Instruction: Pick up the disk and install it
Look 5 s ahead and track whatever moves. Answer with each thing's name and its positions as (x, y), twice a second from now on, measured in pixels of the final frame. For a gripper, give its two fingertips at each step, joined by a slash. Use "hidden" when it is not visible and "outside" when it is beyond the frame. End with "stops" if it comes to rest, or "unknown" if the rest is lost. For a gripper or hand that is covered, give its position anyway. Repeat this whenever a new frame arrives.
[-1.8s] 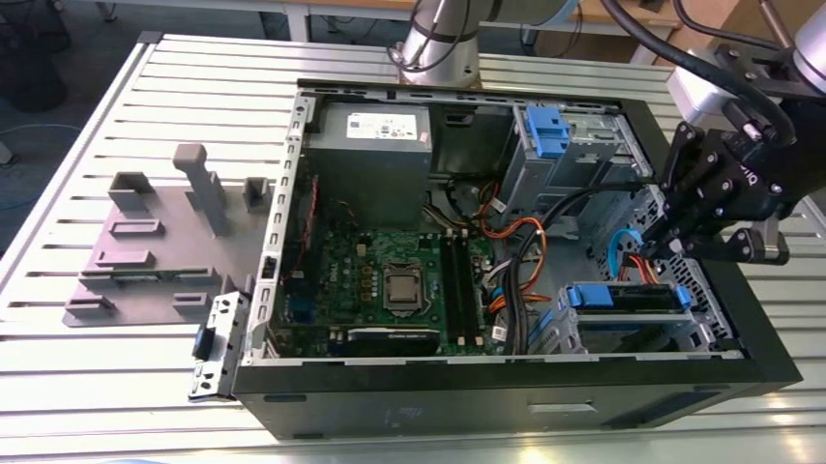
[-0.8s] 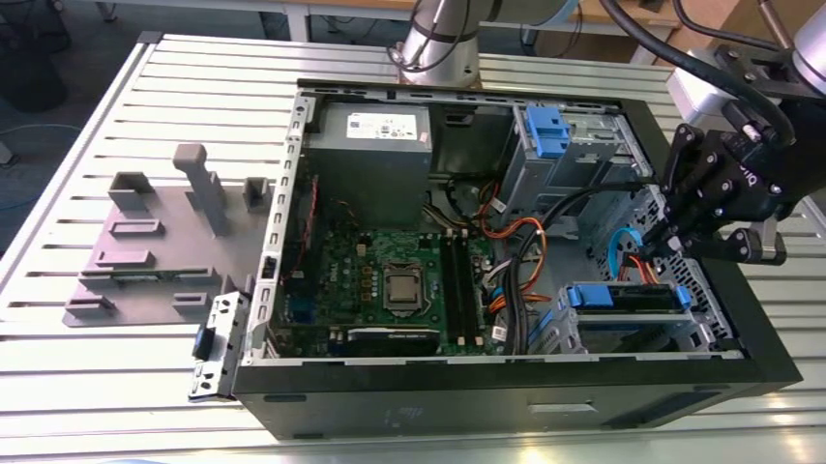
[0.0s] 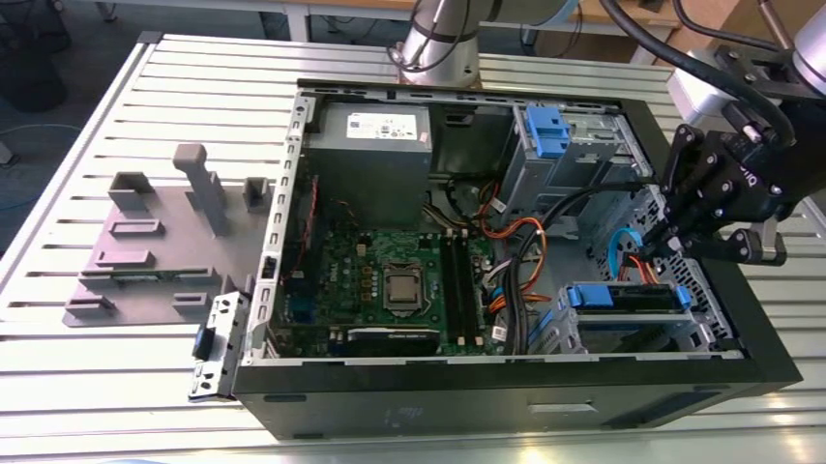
gripper: (653, 245)/(655, 250) (654, 257)/(656, 263) (653, 269)/(655, 275) (650, 270)/(652, 276) (648, 268)/(649, 274) (647, 276)/(649, 282) stops

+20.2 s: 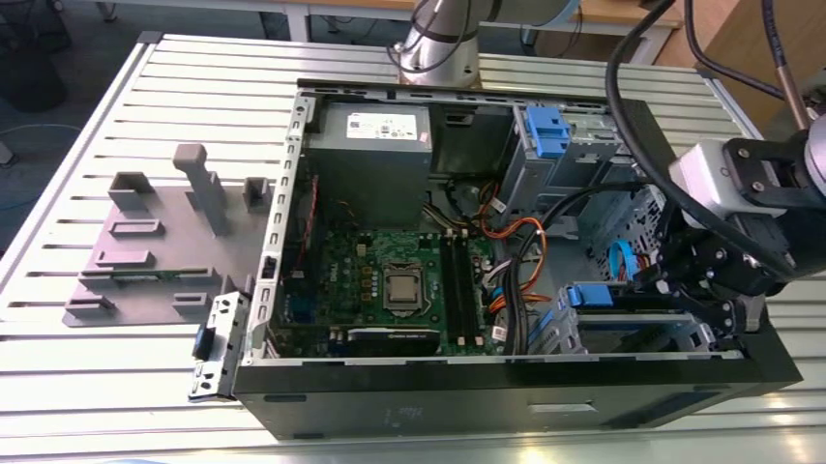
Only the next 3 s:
gripper: (643, 282)/(644, 283) (642, 285)/(642, 285) (641, 287)/(641, 288) (644, 285)/(645, 285) (656, 278)/(656, 279) (668, 269)/(668, 269) (672, 265)/(672, 266)

